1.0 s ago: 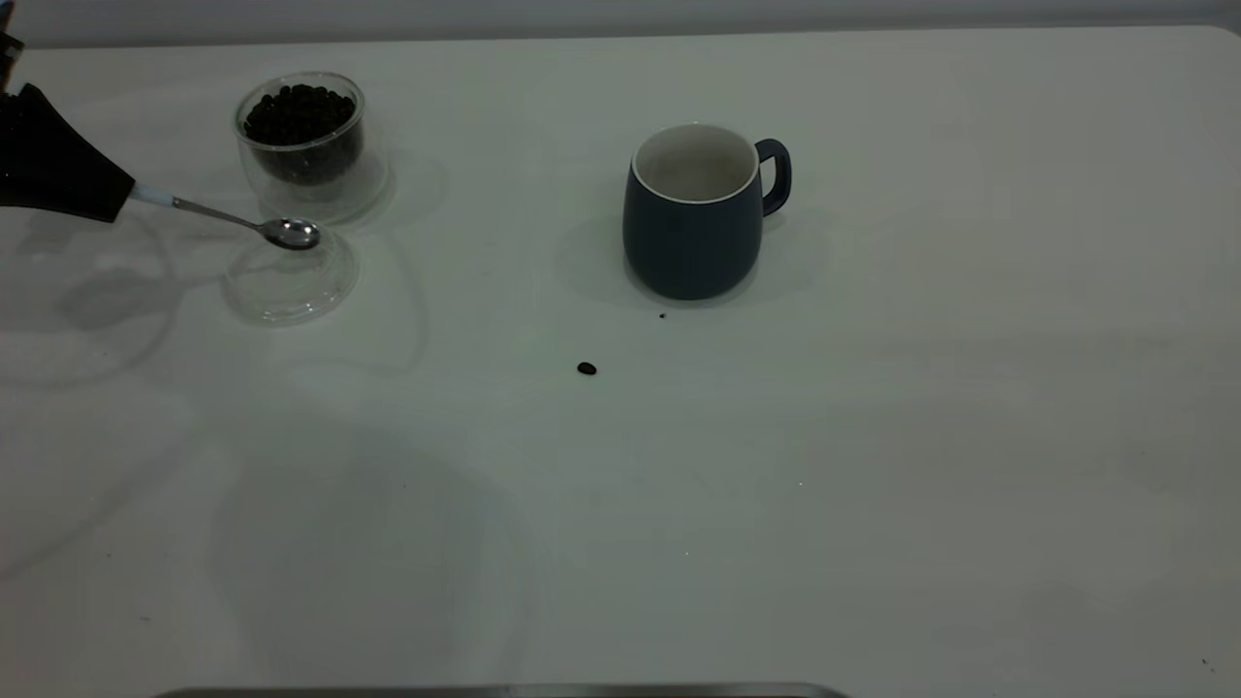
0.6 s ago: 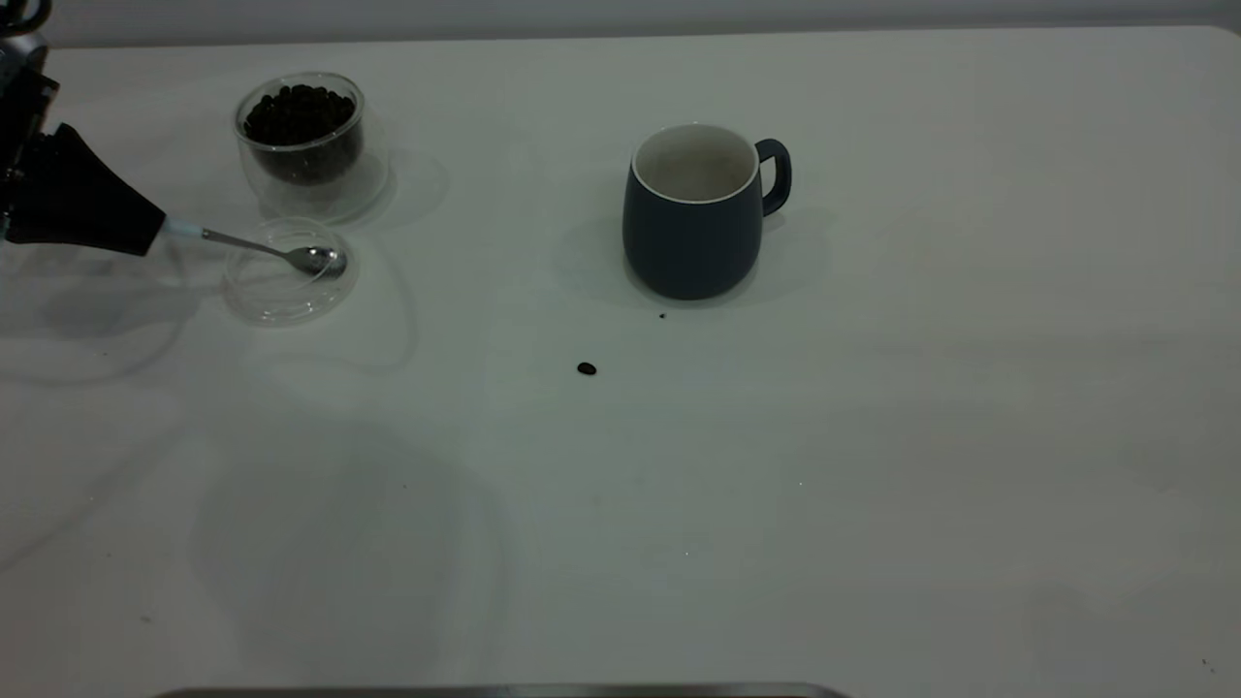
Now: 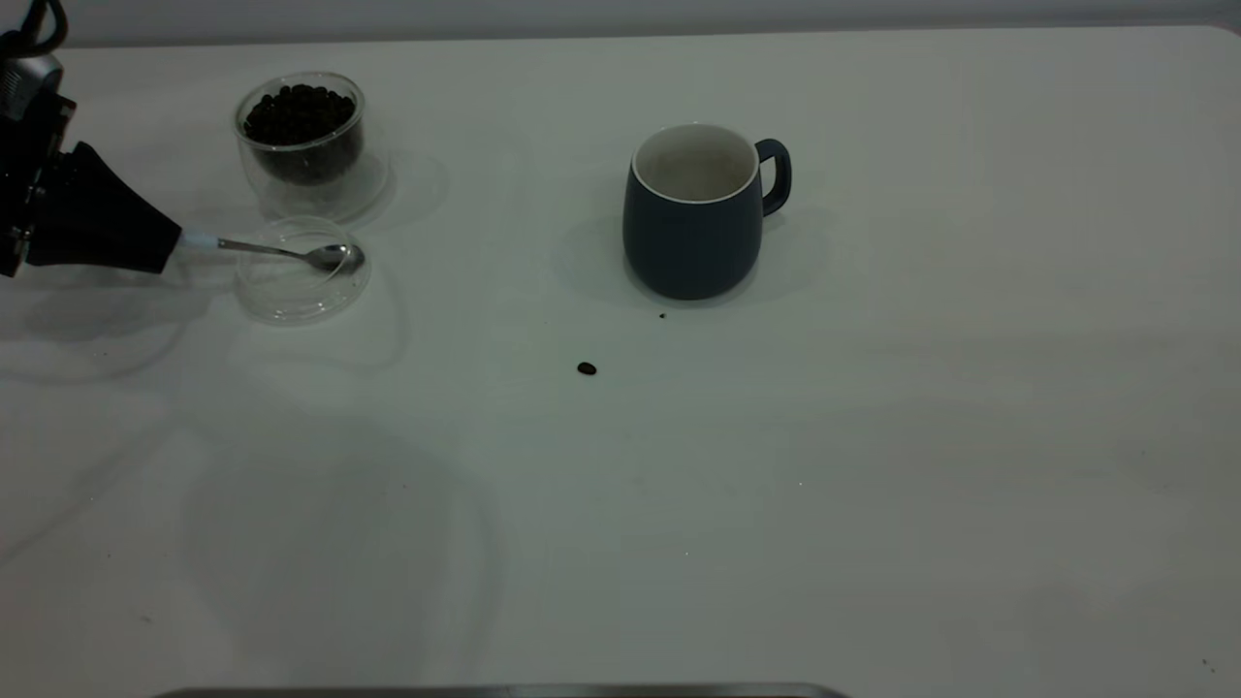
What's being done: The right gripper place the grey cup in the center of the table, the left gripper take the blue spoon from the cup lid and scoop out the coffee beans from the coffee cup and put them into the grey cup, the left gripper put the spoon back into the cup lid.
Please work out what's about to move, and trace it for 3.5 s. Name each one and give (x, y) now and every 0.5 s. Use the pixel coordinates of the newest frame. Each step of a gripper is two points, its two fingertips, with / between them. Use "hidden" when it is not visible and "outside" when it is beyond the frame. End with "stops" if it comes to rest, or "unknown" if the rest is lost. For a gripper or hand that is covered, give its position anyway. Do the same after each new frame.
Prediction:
robot's left gripper: (163, 253)/(172, 234) (69, 213)/(106, 179) outside outside outside outside outside outside

